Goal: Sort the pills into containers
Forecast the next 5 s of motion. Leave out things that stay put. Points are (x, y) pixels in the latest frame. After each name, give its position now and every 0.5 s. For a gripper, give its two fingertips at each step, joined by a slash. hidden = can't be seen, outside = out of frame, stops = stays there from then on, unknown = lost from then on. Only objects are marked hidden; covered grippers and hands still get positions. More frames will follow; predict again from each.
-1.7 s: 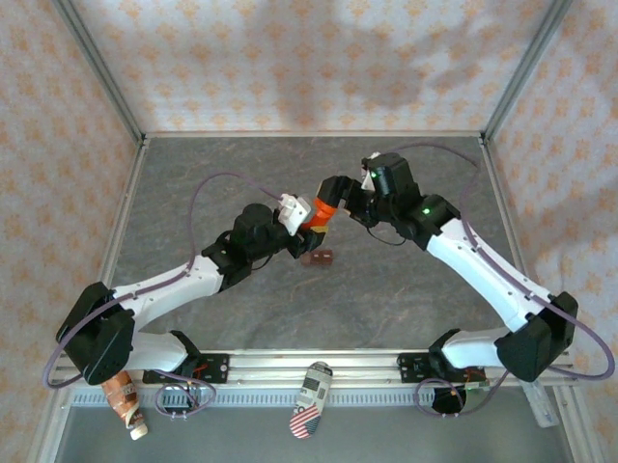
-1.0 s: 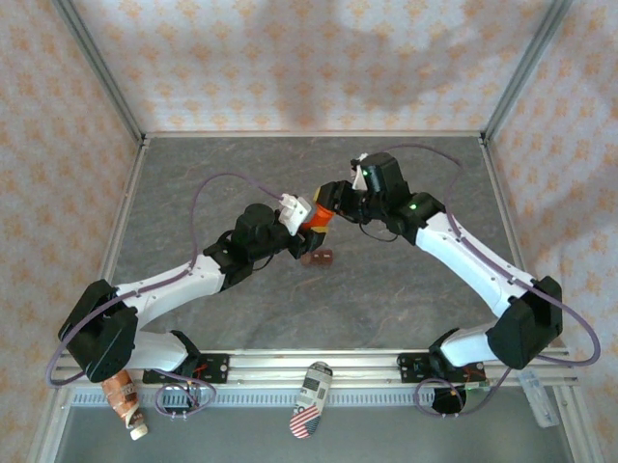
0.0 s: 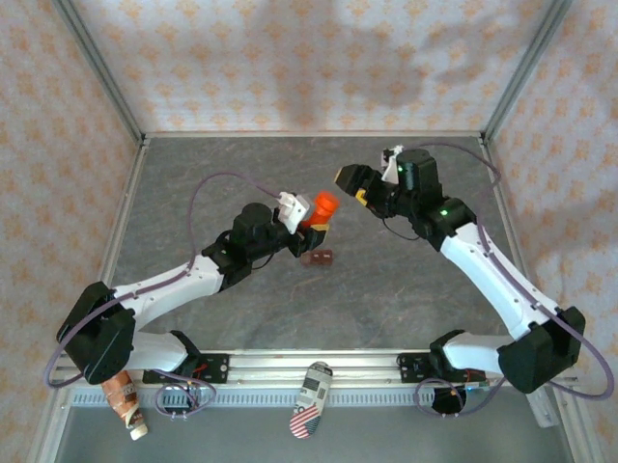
robot's right gripper: (337, 179)/(356, 194) (320, 190)/(339, 205) (321, 196)/(332, 202) (320, 196)/(341, 198) (331, 185)/(351, 200) (317, 192)/(335, 206) (317, 194)/(328, 200) (328, 195)/(343, 200) (337, 181)/(355, 197) (315, 190)/(333, 202) (319, 195)/(330, 199)

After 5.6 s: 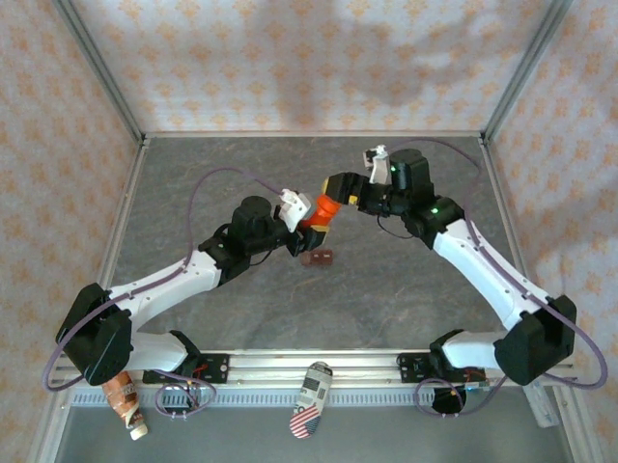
robot's right gripper: (325, 187)/(343, 194) (322, 187)/(343, 201) (319, 196)/(332, 203) (320, 201)/(331, 201) (333, 183)/(353, 196) (319, 192)/(339, 207) (318, 196)/(328, 201) (319, 202)/(332, 202) (335, 185)/(353, 199) (318, 189)/(338, 203) (316, 197)/(328, 205)

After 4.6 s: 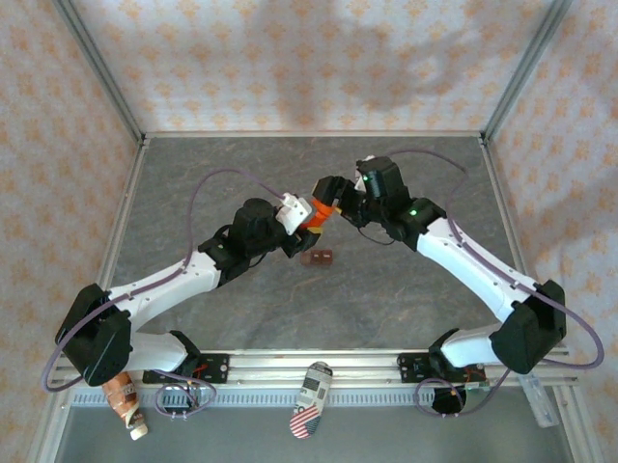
orange pill bottle: (313, 217) (312, 217) (313, 220) (308, 221) (296, 214) (295, 213) (290, 213) (287, 221) (288, 234) (289, 248) (291, 261)
orange bottle cap: (323, 203) (323, 203) (345, 192) hidden hidden (397, 247) stops
robot's left gripper: (308, 214)/(320, 228) (309, 213)/(321, 227) (314, 216)/(324, 231) (308, 219)/(319, 232) (293, 213)/(307, 225) (291, 212)/(304, 224) (285, 212)/(300, 223) (284, 220)/(298, 231) (280, 237)/(294, 246) (281, 252)/(295, 260) (285, 263)/(298, 271)
robot's right gripper: (316, 192)/(336, 205) (317, 197)/(329, 203) (337, 188)/(346, 189) (362, 189)/(375, 193) (392, 225)/(406, 231) (385, 235)/(409, 246) (384, 213)/(414, 229) (352, 226)/(382, 234) (334, 244)/(360, 247) (331, 245)/(356, 247) (326, 247)/(349, 249)

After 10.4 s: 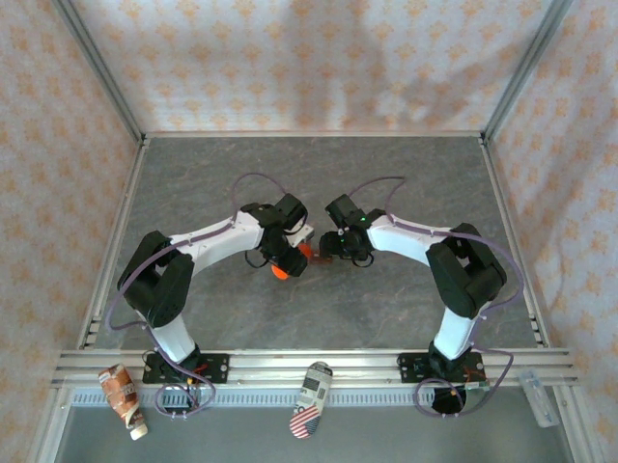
orange pill bottle: (291, 261) (290, 261) (290, 261) (290, 262) (292, 262) (291, 265) (290, 265) (294, 260) (296, 225) (298, 193) (297, 183)
robot's left gripper: (285, 262)/(298, 270) (285, 262)/(298, 271) (285, 262)/(298, 270) (284, 263)/(297, 271) (286, 263)/(299, 271) (285, 264)/(298, 273) (285, 265)/(298, 273) (287, 263)/(300, 270) (292, 237)/(305, 246) (298, 185)/(312, 197) (298, 175)/(313, 189)
robot's right gripper: (327, 252)/(349, 253) (327, 252)/(349, 253) (327, 252)/(349, 253) (327, 252)/(349, 253) (327, 252)/(349, 253) (327, 252)/(349, 254) (327, 252)/(349, 254) (327, 252)/(349, 254) (327, 239)/(351, 240) (367, 206)/(394, 214) (388, 223)/(416, 233)

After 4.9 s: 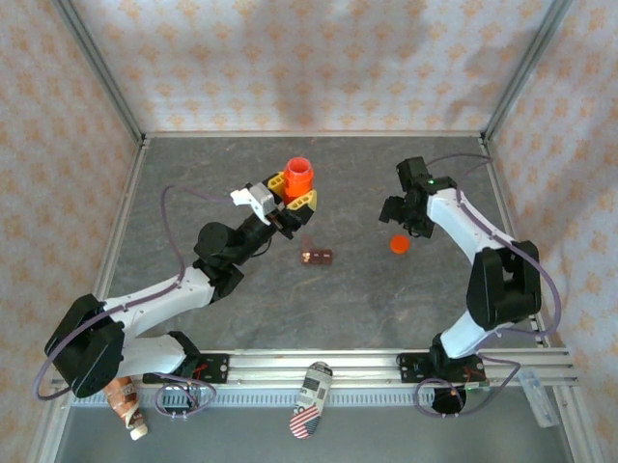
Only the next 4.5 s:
orange pill bottle: (297, 182) (296, 186) (297, 191) (299, 199) (306, 213) (316, 221) (322, 223) (324, 225) stops
orange bottle cap: (399, 244) (399, 244) (399, 244) (393, 236) (369, 205) (355, 195) (349, 207) (344, 214) (341, 217) (338, 219)
robot's left gripper: (299, 175)/(313, 189) (297, 179)/(312, 193) (298, 183)/(312, 197) (297, 191)/(311, 204) (306, 208)/(319, 221) (314, 215)/(326, 229) (323, 217)/(334, 232) (327, 217)/(338, 233) (328, 218)/(339, 234) (329, 222)/(339, 238)
robot's right gripper: (389, 219)/(417, 229) (388, 237)/(414, 244) (390, 241)/(412, 247) (392, 242)/(406, 245) (361, 196)/(375, 199) (350, 191)/(365, 191) (345, 205)/(358, 203) (339, 212)/(352, 209) (334, 213)/(346, 211) (333, 218)/(345, 215)

